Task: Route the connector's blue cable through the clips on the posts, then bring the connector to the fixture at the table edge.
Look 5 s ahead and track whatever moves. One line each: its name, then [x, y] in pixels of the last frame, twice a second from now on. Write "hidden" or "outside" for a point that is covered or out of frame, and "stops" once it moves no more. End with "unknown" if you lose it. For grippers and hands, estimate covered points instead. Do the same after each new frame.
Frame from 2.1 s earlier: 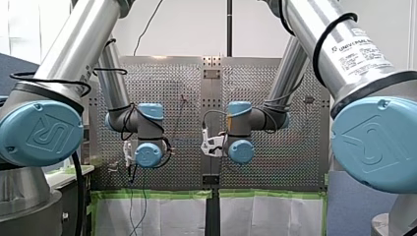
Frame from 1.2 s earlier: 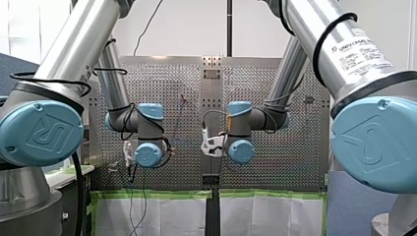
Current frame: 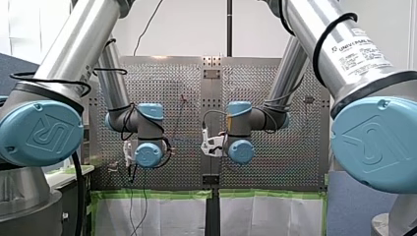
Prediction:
blue cable with connector: [160, 156] [160, 158] [159, 160] [158, 161] [157, 158] [157, 151] [158, 143] [159, 139] [161, 134] [162, 131] [162, 129]
robot's left gripper: [164, 144] [164, 148] [164, 150] [164, 150] [162, 148] [158, 137] [159, 120] [159, 117] [162, 109] [161, 103] [162, 100]
robot's right gripper: [224, 139] [224, 139] [223, 139] [210, 154] [212, 163] [210, 140] [211, 118] [218, 112] [227, 112] [234, 109] [230, 104]

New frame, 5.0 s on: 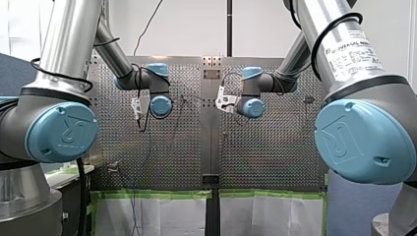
robot's right gripper: [230, 104] [231, 102] [232, 102] [234, 102] [236, 105] [236, 99] [236, 97] [237, 97] [239, 98] [238, 100] [238, 101]

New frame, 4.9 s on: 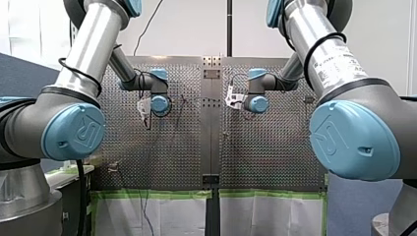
blue cable with connector: [164, 129] [164, 129] [167, 129] [169, 129] [171, 128] [174, 126] [176, 124] [176, 126] stops
robot's left gripper: [164, 102] [162, 106] [163, 110] [166, 107] [171, 106] [171, 100] [177, 92] [175, 100] [175, 101] [179, 99] [191, 92]

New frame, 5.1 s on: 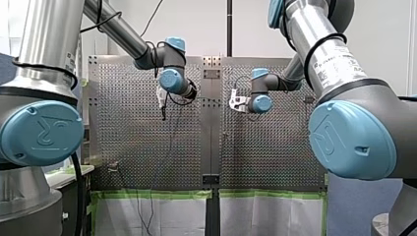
robot's left gripper: [193, 93] [194, 95] [193, 99] [197, 103] [195, 103] stops

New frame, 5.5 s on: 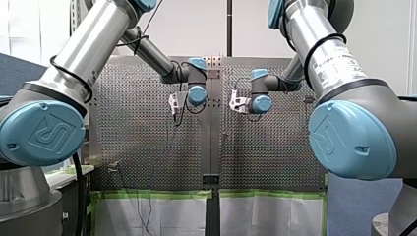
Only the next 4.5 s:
blue cable with connector: [178, 126] [178, 126] [178, 126] [177, 127] [175, 130] [175, 134] [175, 137] [175, 140] stops
robot's left gripper: [195, 101] [193, 102] [194, 102] [197, 103] [197, 109] [202, 120] [201, 125] [200, 130] [202, 131] [202, 135]
robot's right gripper: [243, 108] [243, 108] [243, 108] [245, 111] [244, 115] [245, 114] [246, 121] [247, 119] [248, 125] [249, 128]

